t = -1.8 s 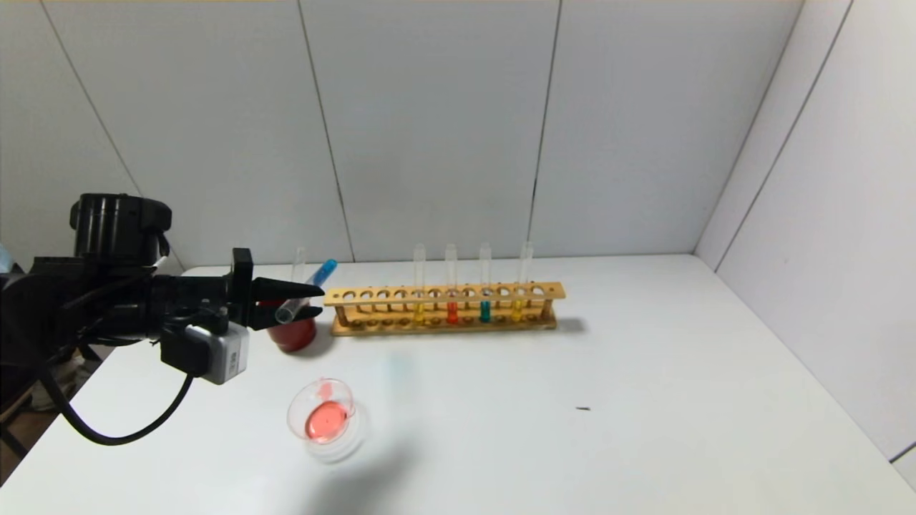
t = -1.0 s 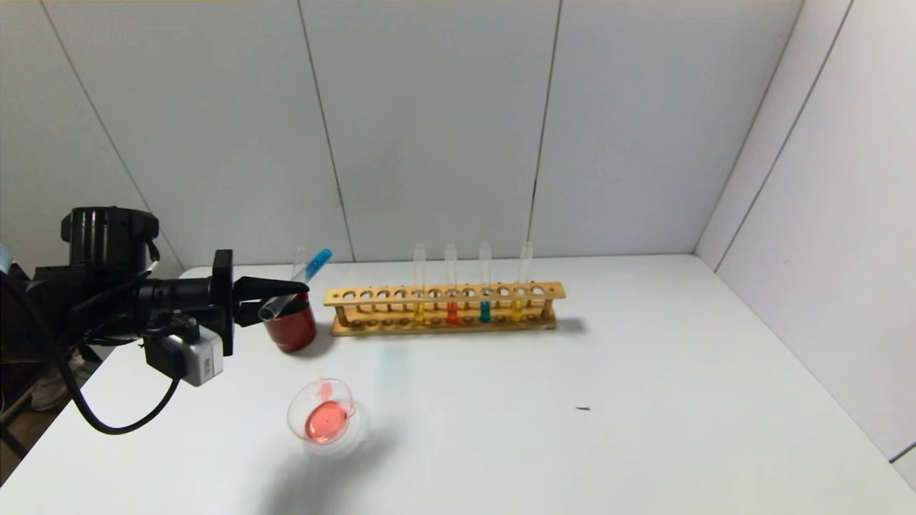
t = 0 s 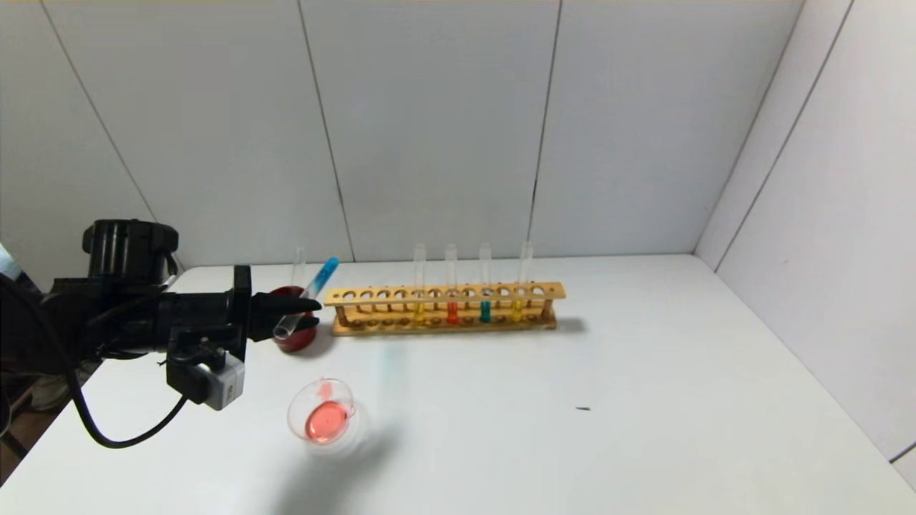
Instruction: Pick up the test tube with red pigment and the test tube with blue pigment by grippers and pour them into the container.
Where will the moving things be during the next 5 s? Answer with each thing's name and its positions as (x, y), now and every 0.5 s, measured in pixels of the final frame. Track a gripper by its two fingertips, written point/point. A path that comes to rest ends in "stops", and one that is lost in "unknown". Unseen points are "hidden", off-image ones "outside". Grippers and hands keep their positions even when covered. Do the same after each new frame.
robot's left gripper: (316, 307)/(314, 316) (316, 317)/(314, 326) stops

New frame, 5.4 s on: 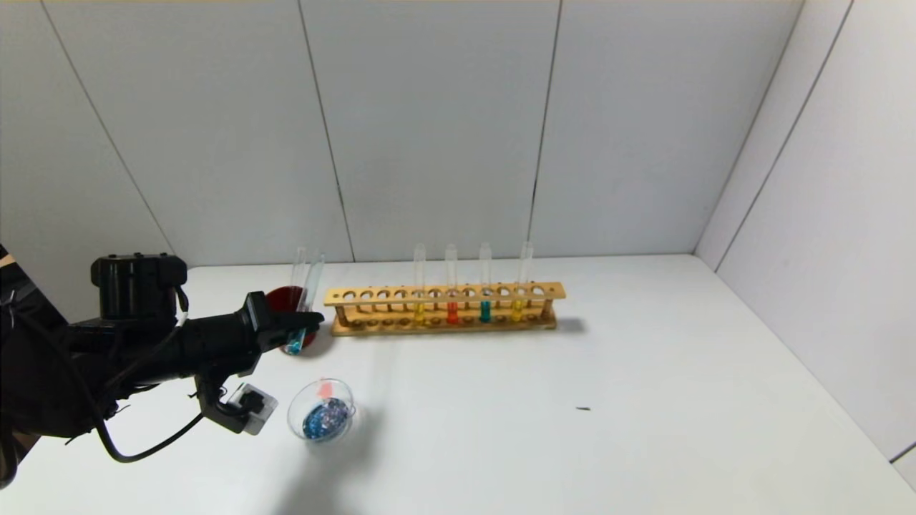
test tube with blue pigment: (306, 302) (304, 296) (302, 292) (302, 289) (299, 285) (287, 277) (250, 263) (226, 251) (235, 256) (243, 257) (245, 249)
robot's left gripper: (319, 318)/(315, 324) (315, 313)/(311, 319) (313, 306)/(309, 312) (312, 305)/(308, 311) (310, 300)/(306, 305) (307, 300)/(303, 306) (265, 267)/(264, 277) (232, 227)/(239, 238) (227, 227)/(236, 232) (247, 239)/(256, 243) (240, 223)/(249, 228)

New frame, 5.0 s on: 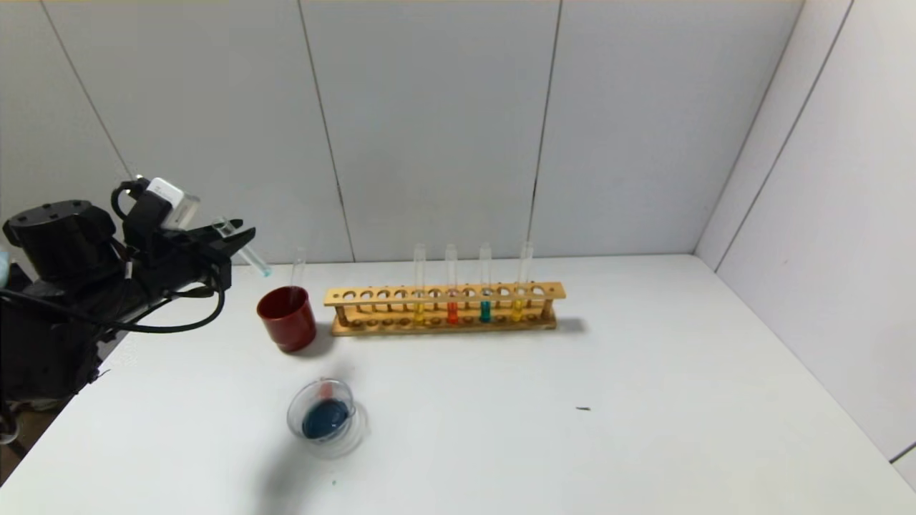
test tube with blue pigment: (245, 249) (249, 264) (253, 278) (258, 293) (261, 304) stops
robot's left gripper: (240, 223)/(249, 228) (240, 223)/(249, 228) (252, 247)/(261, 252) (253, 263)/(261, 268) (251, 270)/(265, 279) (236, 262)/(281, 289) (208, 215)/(266, 248) outside/(101, 163) outside outside outside

